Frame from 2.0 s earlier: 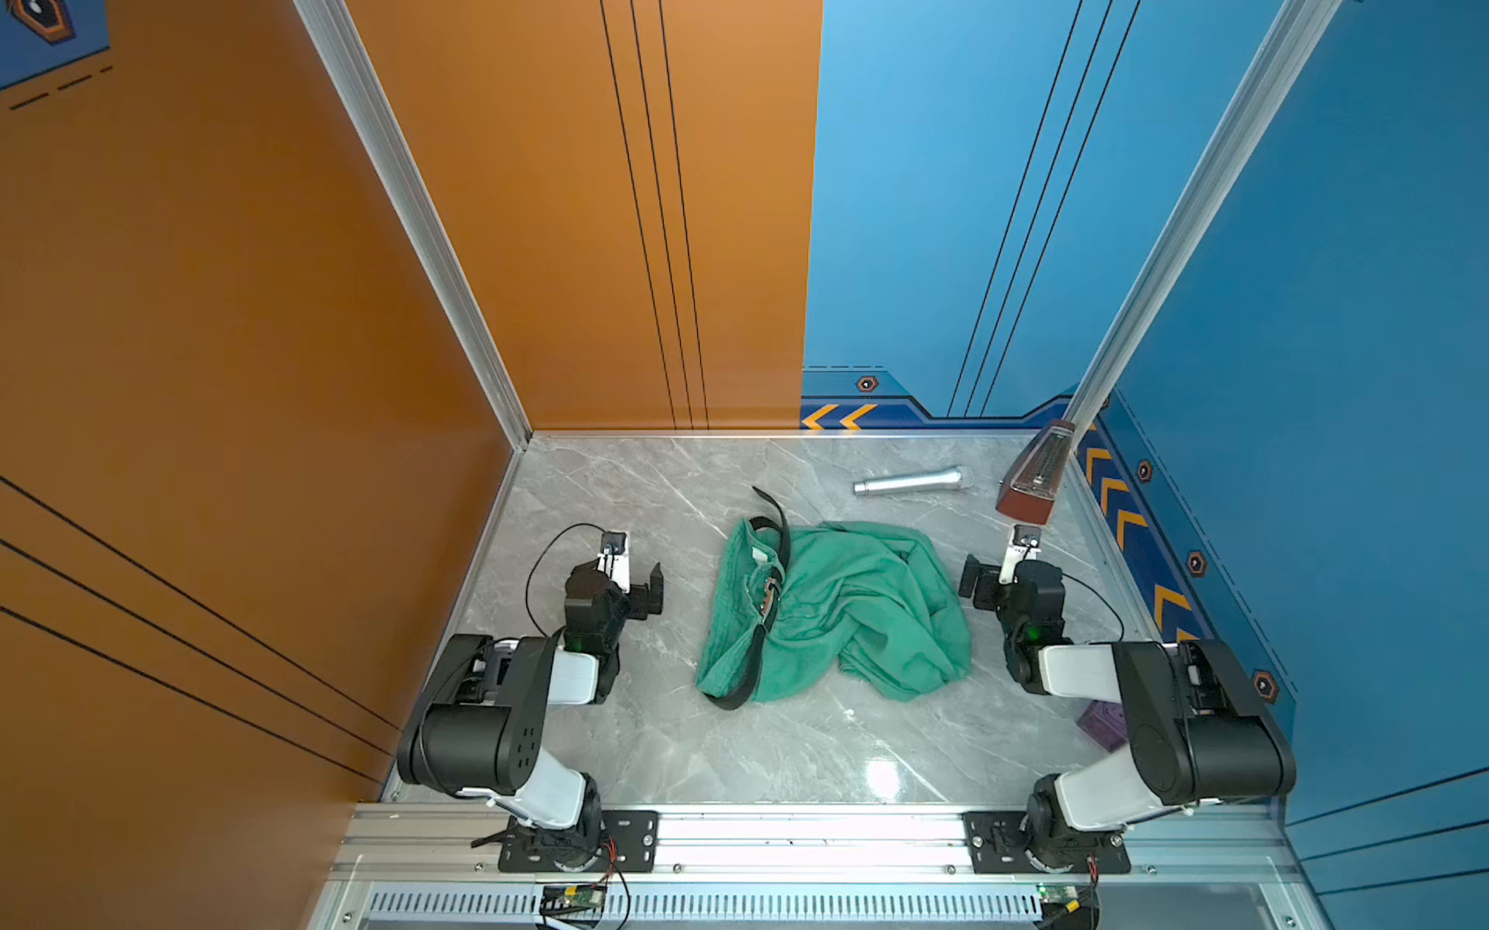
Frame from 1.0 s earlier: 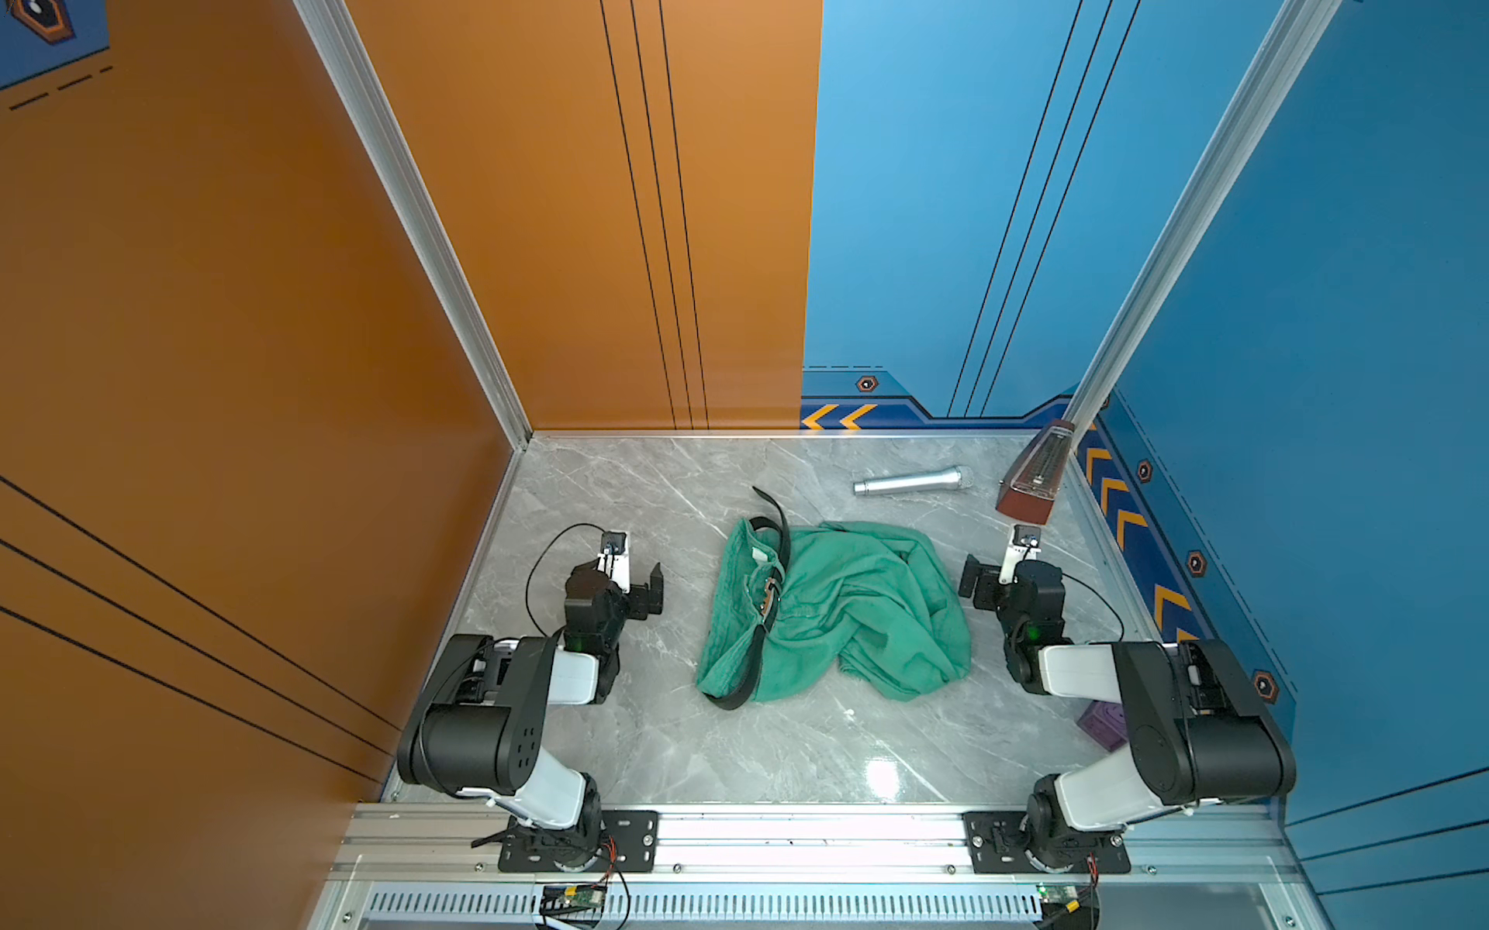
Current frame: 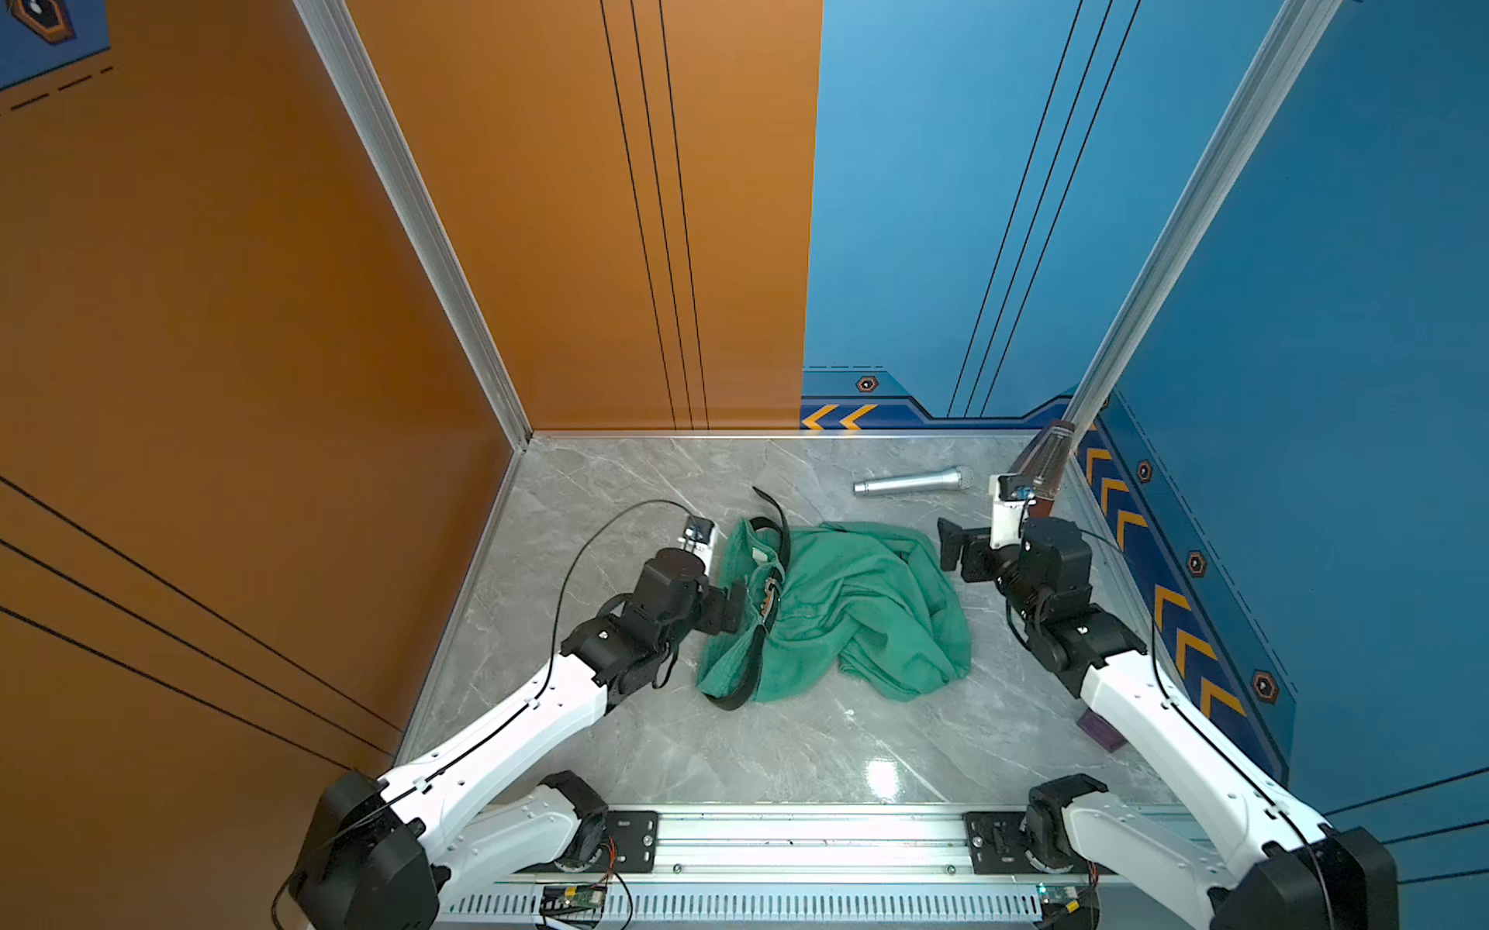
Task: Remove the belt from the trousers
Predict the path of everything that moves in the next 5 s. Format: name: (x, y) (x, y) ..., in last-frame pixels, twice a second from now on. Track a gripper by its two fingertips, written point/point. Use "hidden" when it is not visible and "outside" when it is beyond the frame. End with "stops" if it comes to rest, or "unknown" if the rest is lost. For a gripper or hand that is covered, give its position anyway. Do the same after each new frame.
green trousers: (840, 607) (838, 604) (838, 604) (838, 604) (833, 600) (828, 612) (829, 613) (831, 607) (868, 542) (875, 577) (837, 553)
black leather belt: (758, 595) (758, 598) (761, 602) (761, 602) (735, 574) (735, 598) (735, 589) (747, 546) (826, 407) (814, 442) (814, 425)
robot's left gripper: (680, 565)/(739, 581) (708, 658)/(749, 674) (717, 650)/(755, 665) (741, 675)/(761, 682) (758, 581)/(761, 582) (766, 600)/(769, 601) (755, 600)/(758, 601) (732, 570)/(751, 576) (720, 521)/(753, 537) (834, 530)/(870, 549) (770, 446)/(772, 447)
robot's right gripper: (941, 521)/(1003, 516) (888, 616)/(941, 599) (875, 647)/(920, 632) (881, 649)/(925, 635) (864, 585)/(914, 558) (788, 586)/(816, 538) (737, 575)/(758, 527) (771, 504)/(780, 496) (885, 398)/(899, 396) (879, 443)/(892, 441) (898, 441)/(911, 439)

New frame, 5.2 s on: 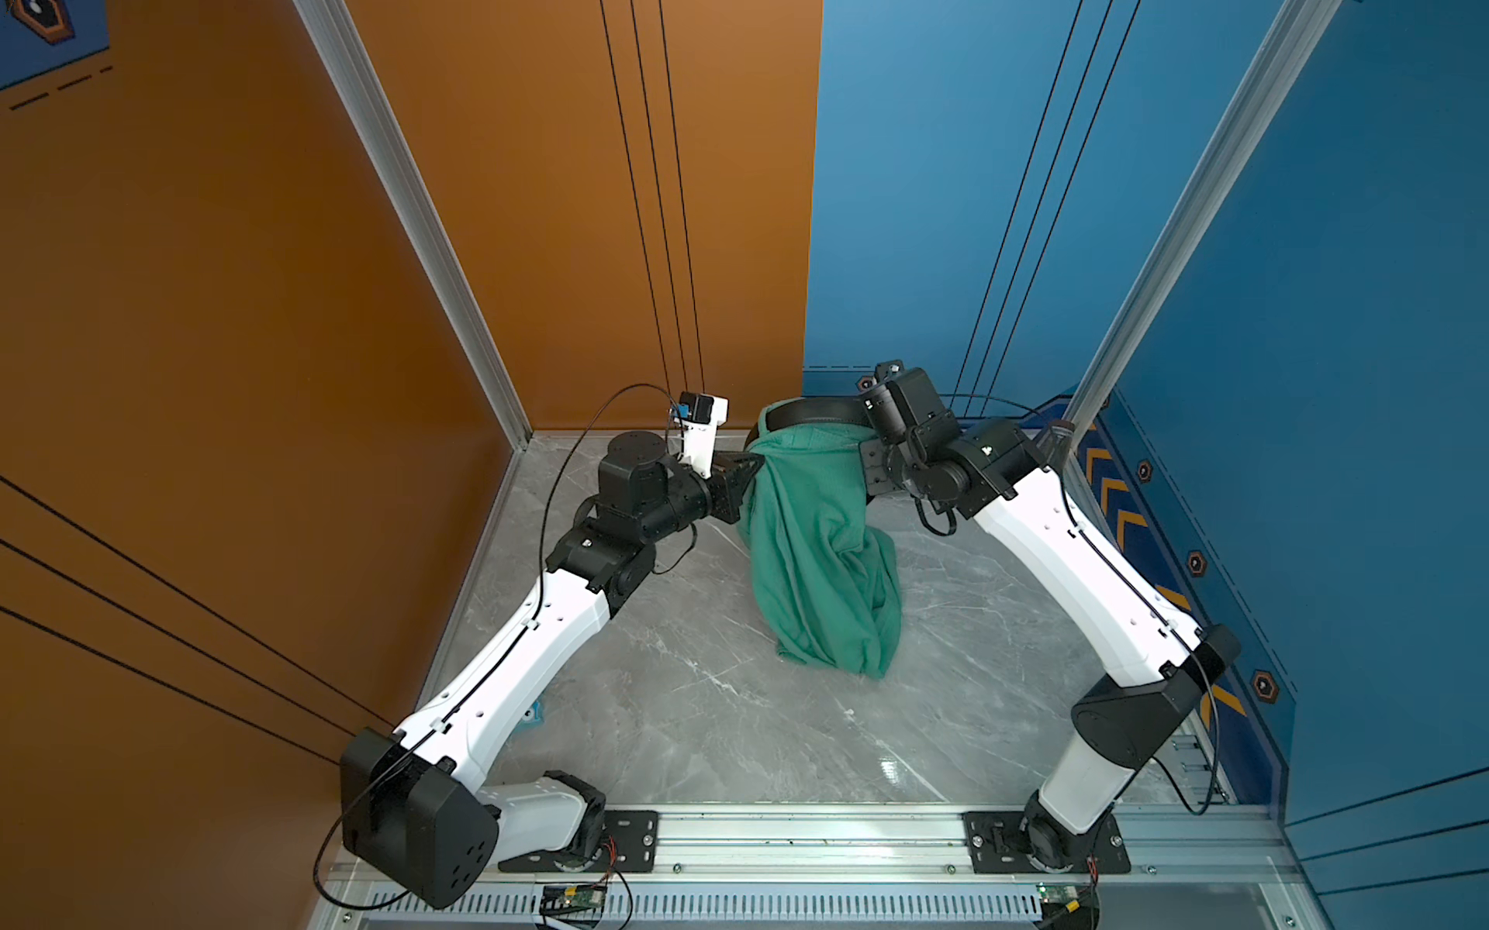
green trousers: (821, 544) (849, 581) (846, 605) (840, 620) (838, 625) (838, 625) (840, 621) (856, 617) (878, 614) (879, 614) (869, 621)
black leather belt: (814, 418) (842, 470) (839, 482) (840, 487) (840, 493) (838, 491) (834, 487) (845, 479) (867, 472) (870, 474) (865, 485)
robot's left gripper: (757, 455)/(758, 456) (758, 504)/(793, 532) (808, 469)/(841, 511) (820, 472)/(823, 475) (807, 467)/(810, 469) (809, 465)/(811, 467) (811, 470)/(813, 472) (783, 475)/(803, 490) (871, 560)/(902, 590) (904, 541)/(909, 543) (832, 515)/(836, 517)
robot's right gripper: (887, 454)/(900, 451) (923, 502)/(935, 499) (896, 518)/(908, 515) (874, 534)/(914, 522) (912, 533)/(963, 521) (868, 538)/(907, 521) (867, 520)/(875, 517) (904, 509)/(914, 505) (921, 502)/(933, 500) stops

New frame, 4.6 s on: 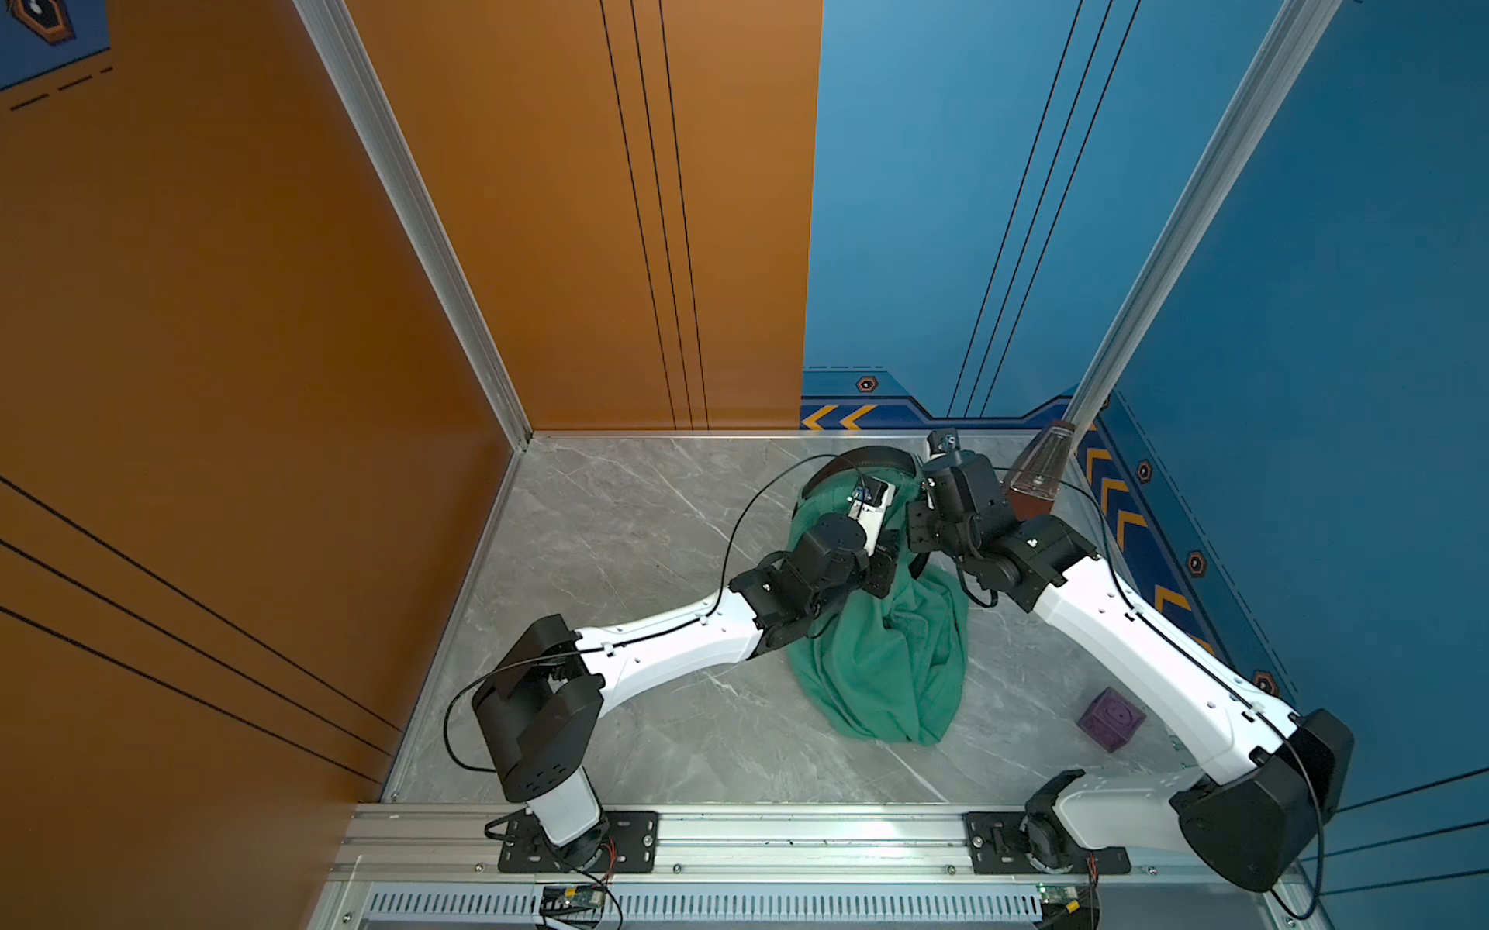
green trousers: (879, 614) (866, 623) (878, 619) (878, 625) (876, 630) (876, 632) (877, 641) (878, 651) stops
black leather belt: (870, 474) (864, 487) (876, 486) (876, 489) (871, 487) (855, 480) (840, 485) (831, 504) (823, 517) stops
robot's left gripper: (892, 531)/(895, 532) (819, 521)/(823, 522) (793, 509)/(827, 522) (822, 440)/(867, 467) (810, 474)/(855, 506) (793, 479)/(837, 500) (769, 503)/(815, 526) (804, 462)/(850, 492) (830, 461)/(832, 463) stops
robot's right gripper: (922, 505)/(933, 504) (909, 505)/(920, 504) (923, 492)/(934, 492) (900, 497)/(911, 497) (904, 491)/(914, 493) (888, 467)/(897, 470) (884, 478)/(893, 481) (870, 511)/(880, 511) (859, 518)/(898, 508) (854, 491)/(899, 475) (855, 491)/(870, 484)

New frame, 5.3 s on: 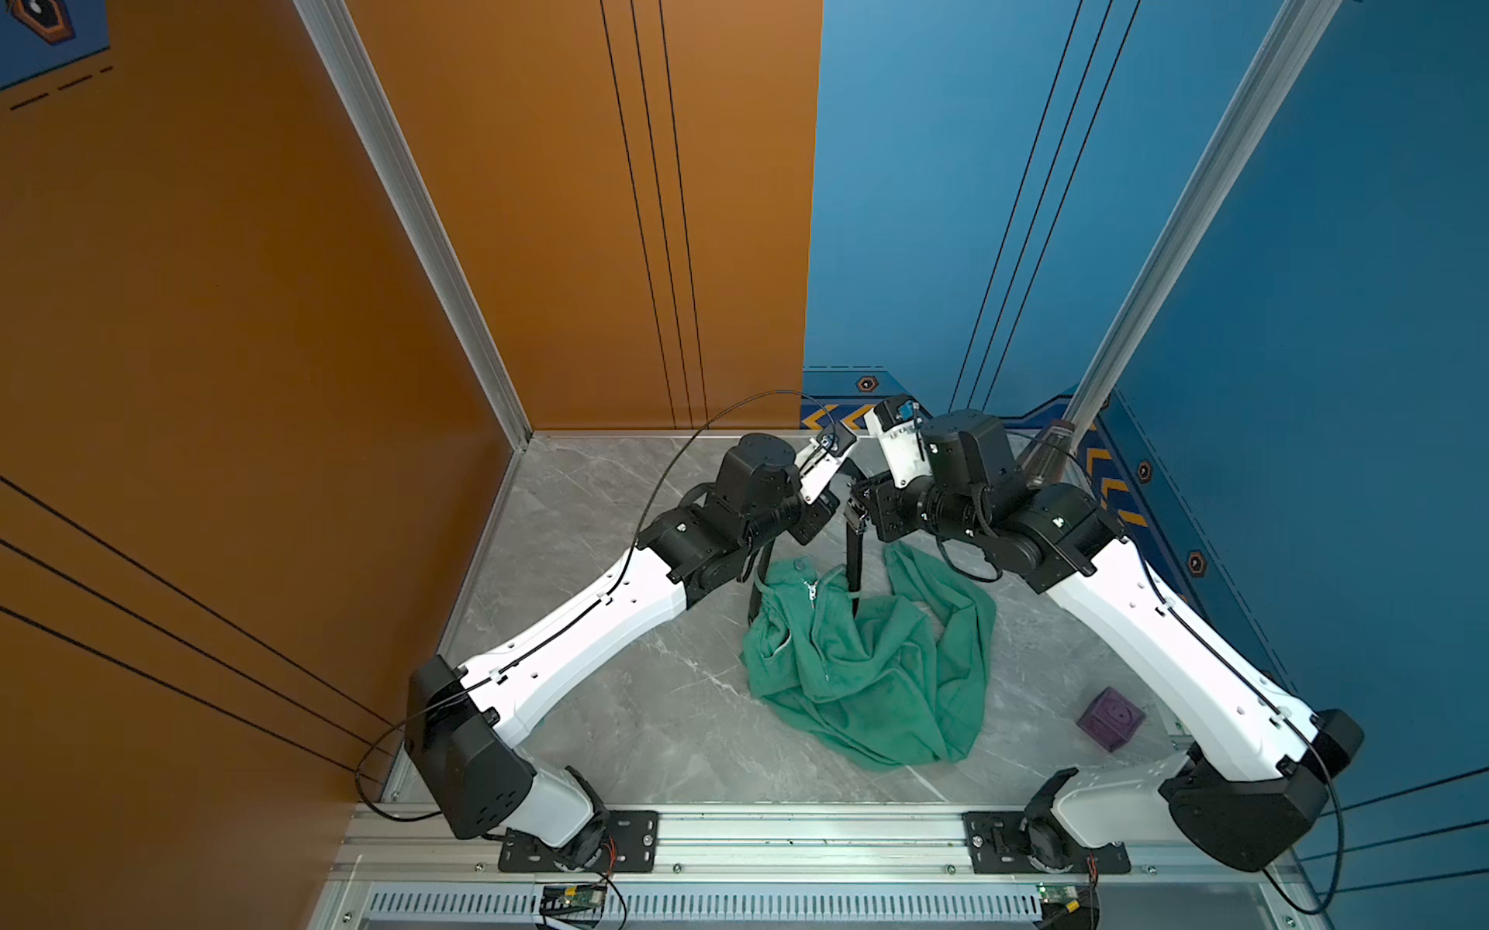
black leather belt: (817, 518) (819, 518) (817, 519) (812, 521) (801, 516) (785, 505) (789, 511) (791, 511) (791, 511) (791, 511) (820, 491)
robot's left gripper: (829, 473)/(831, 475) (828, 474)/(830, 476) (828, 475)/(830, 477) (827, 477)/(829, 479) (811, 468)/(814, 470) (805, 448)/(807, 450) (808, 456)/(811, 458) stops
robot's right gripper: (854, 490)/(866, 485) (847, 485)/(868, 478) (854, 491)/(870, 485) (861, 496)/(868, 493) (854, 514)/(861, 512) (872, 515)/(877, 515) (865, 543)/(904, 531) (835, 529)/(858, 520) (843, 529)/(851, 526) (843, 527)/(850, 525) (875, 484)/(884, 480)

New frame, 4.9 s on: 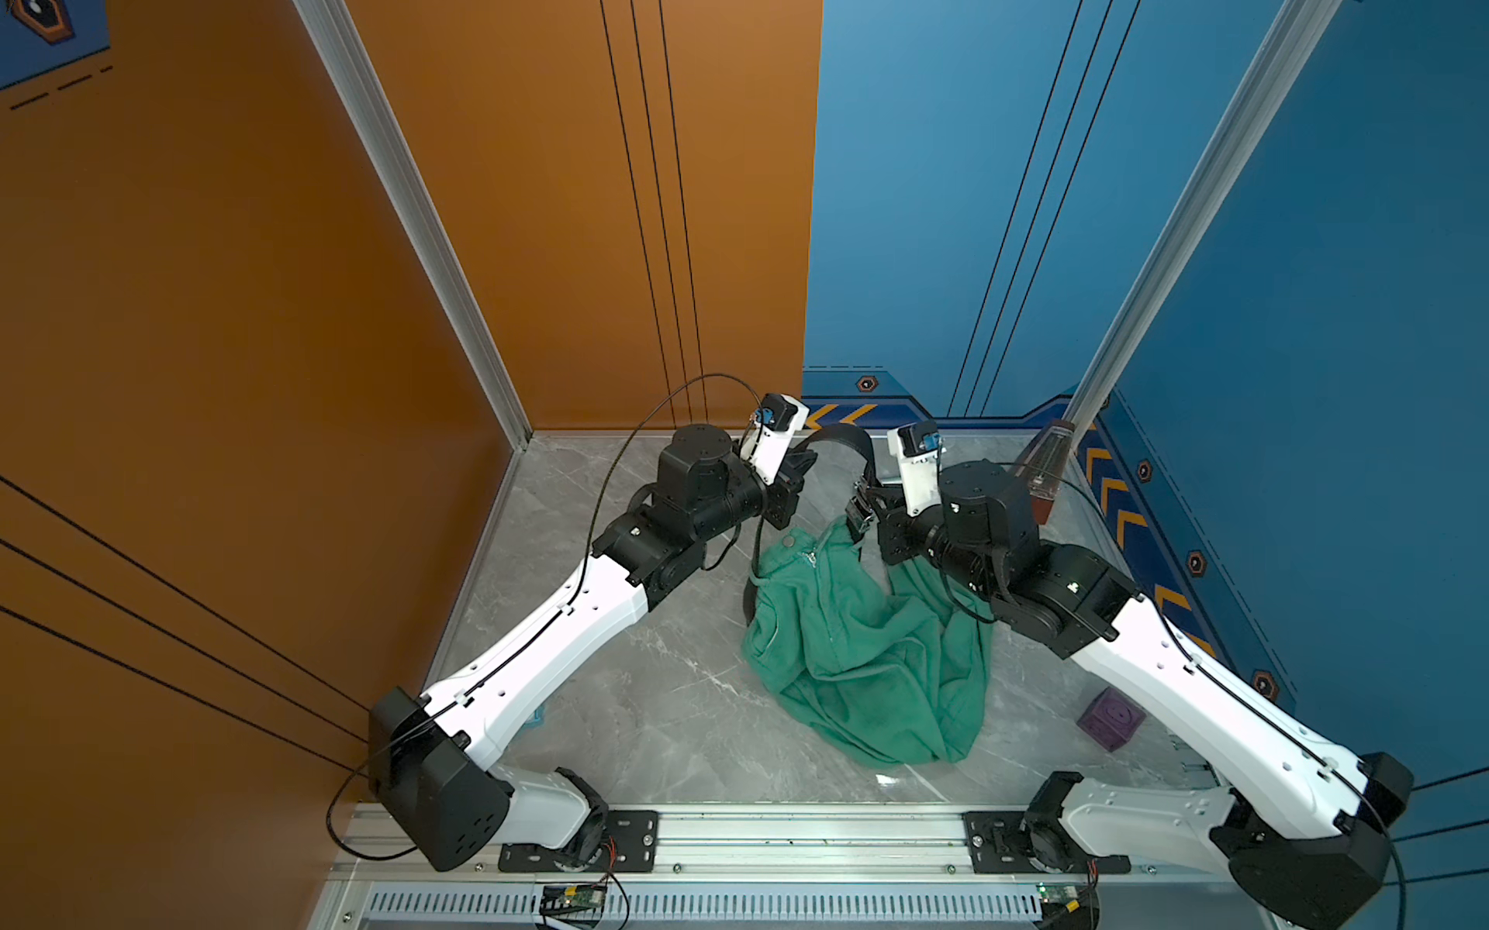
green trousers: (875, 651) (914, 653) (910, 665) (910, 669) (921, 679) stops
black leather belt: (817, 491) (840, 495) (831, 532) (823, 547) (821, 558) stops
robot's left gripper: (813, 456)/(815, 458) (795, 481)/(814, 497) (777, 470)/(813, 510) (817, 474)/(833, 498) (822, 492)/(824, 495) stops
robot's right gripper: (868, 493)/(877, 490) (881, 487)/(890, 483) (856, 509)/(864, 504) (854, 516)/(862, 512) (855, 519)/(869, 512) (856, 502)/(893, 489) (854, 517)/(873, 510) (851, 519)/(865, 514) (851, 520)/(858, 517) stops

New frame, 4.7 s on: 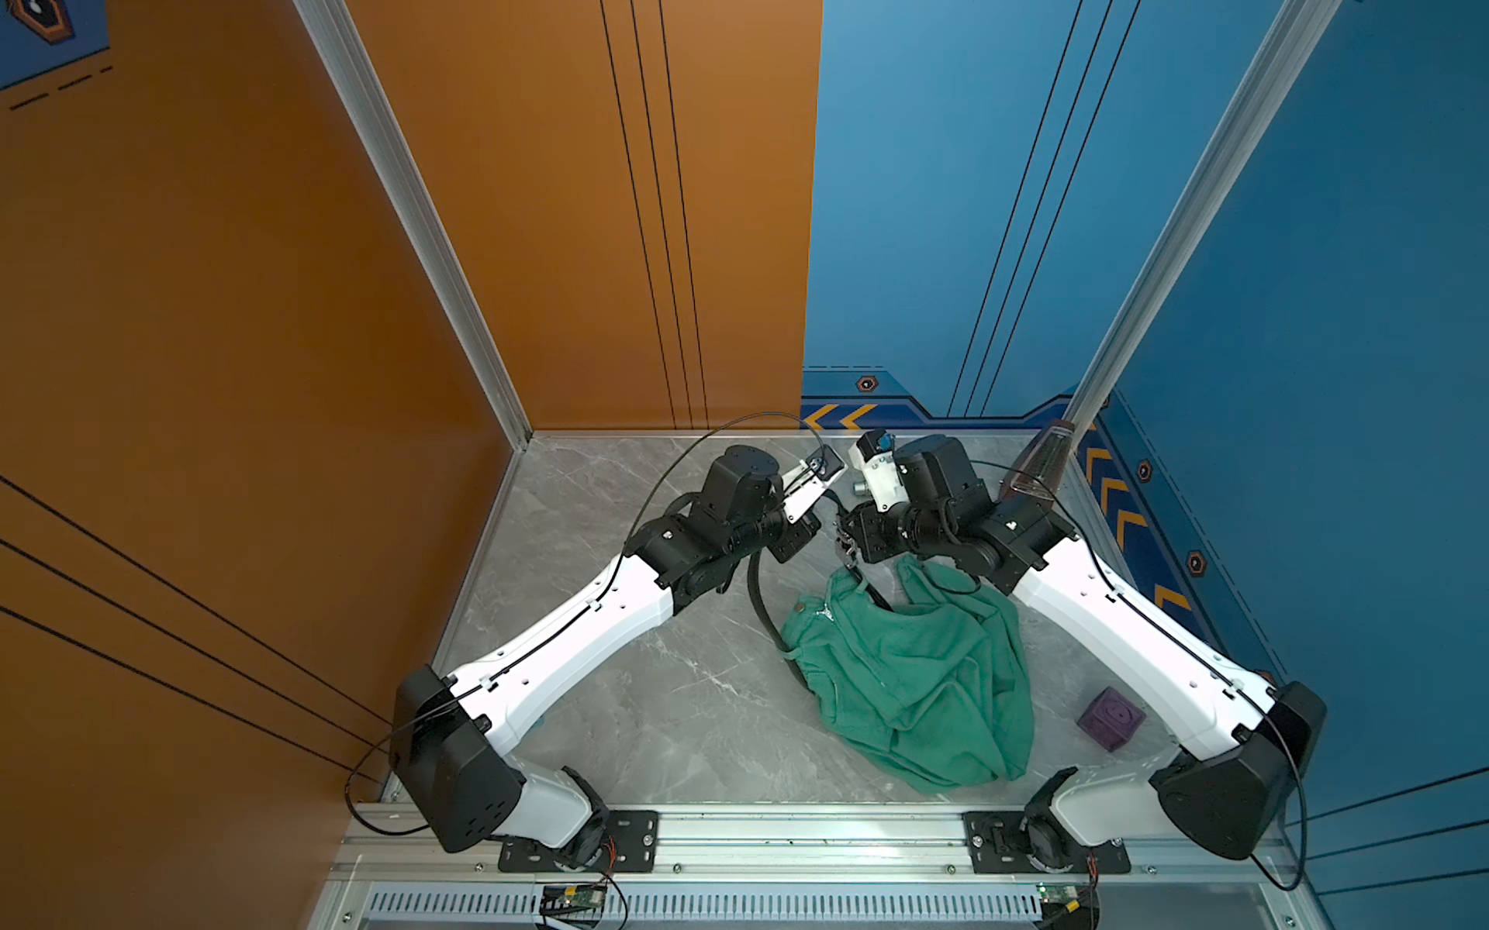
black leather belt: (812, 558) (812, 557) (812, 556) (812, 556) (812, 556) (810, 556) (806, 556) (798, 554) (791, 549) stops

